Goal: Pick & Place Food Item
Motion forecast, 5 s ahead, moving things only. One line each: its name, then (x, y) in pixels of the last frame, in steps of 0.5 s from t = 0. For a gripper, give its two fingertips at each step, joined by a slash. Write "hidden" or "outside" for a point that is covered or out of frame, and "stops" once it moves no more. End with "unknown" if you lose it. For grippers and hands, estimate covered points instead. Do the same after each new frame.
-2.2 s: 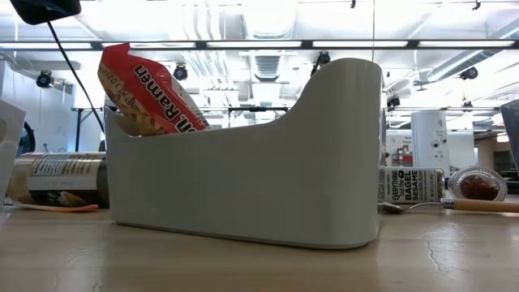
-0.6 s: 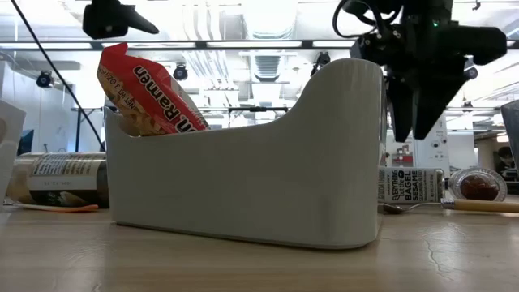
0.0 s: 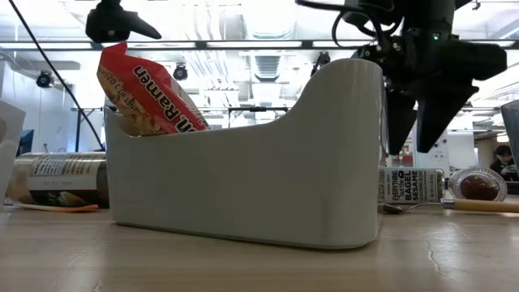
bagel seasoning jar: (403, 185) (403, 185) (402, 185) (364, 119) (326, 53) (295, 1) hidden hidden hidden hidden hidden
robot's left gripper: (160, 38)/outside (160, 43)/(178, 3) (159, 45)/(177, 4) (164, 42)/(176, 1) outside outside outside outside outside outside outside
robot's right gripper: (422, 152)/(395, 155) (424, 184)/(394, 178) (413, 189)/(396, 185) (398, 157)/(386, 159) (319, 32)/(316, 51) outside outside outside outside outside outside

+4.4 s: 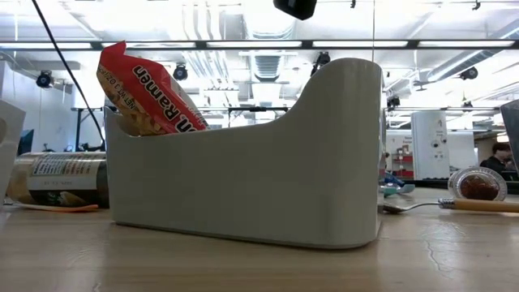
robot's right gripper: outside outside outside/(266, 2) outside/(266, 18) outside/(266, 27) outside/(268, 37) outside/(274, 46) stops

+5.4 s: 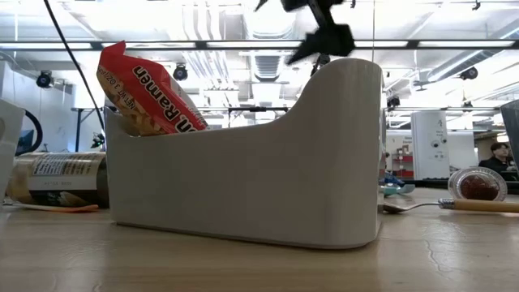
green-handled spoon: (388, 191) (388, 191) (388, 191) (388, 191) (388, 191) (388, 191) (388, 191) (381, 180) (408, 121) (467, 65) (515, 27)
robot's right gripper: (259, 19)/(290, 66) (320, 109)/(354, 121) (347, 156)/(382, 160) (358, 178)/(393, 180) (361, 180)/(382, 182) (362, 192)/(381, 192) (358, 193)/(364, 193) (356, 181)/(358, 181) (388, 121)/(388, 122) outside outside

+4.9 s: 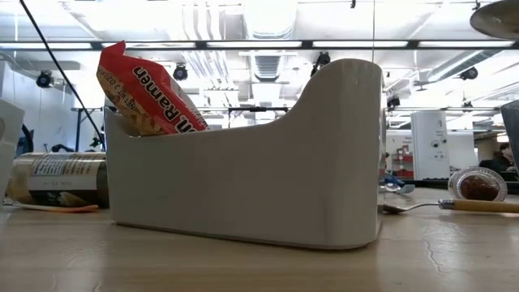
green-handled spoon: (514, 21) hidden hidden hidden hidden hidden hidden hidden (508, 203) (503, 206) (500, 204)
translucent grey bin: (516, 154) (516, 154) (516, 154) (513, 155) (513, 155) (513, 156) (511, 157) (506, 159) (502, 160) (497, 158) (495, 155)

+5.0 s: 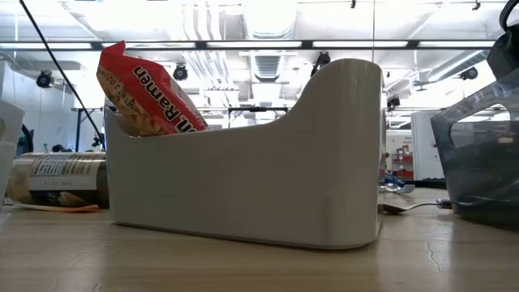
grey-handled spoon: (399, 189) (399, 189) (399, 189) (399, 189) (399, 189) (399, 189) (399, 189) (399, 189) (399, 189) (402, 187) (401, 150)
robot's right gripper: outside outside outside outside (477, 32)/(497, 45) (425, 91)/(450, 96) (388, 141)/(412, 143) (383, 180)/(406, 179) (391, 195)/(410, 195) (400, 192)/(404, 192) (386, 156)/(389, 157)

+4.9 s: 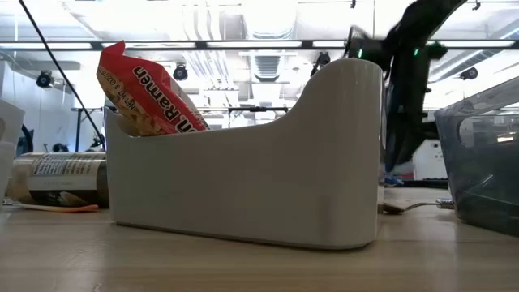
green-handled spoon: (503, 199) (503, 199) (503, 199) (503, 199) (503, 199) (502, 199) (501, 199) (499, 199) (491, 201) (481, 202) (478, 203)
grey-handled spoon: (395, 168) (423, 79) (480, 2) (510, 9) (513, 116) (510, 180) (508, 190) (505, 191) (497, 193) (486, 196) (483, 197)
translucent grey bin: (498, 160) (498, 160) (498, 160) (498, 160) (498, 160) (497, 160) (496, 160) (494, 160) (489, 161) (482, 162) (480, 162)
robot's right gripper: (390, 170)/(393, 171) (429, 80)/(430, 83) outside outside outside outside outside outside outside outside outside

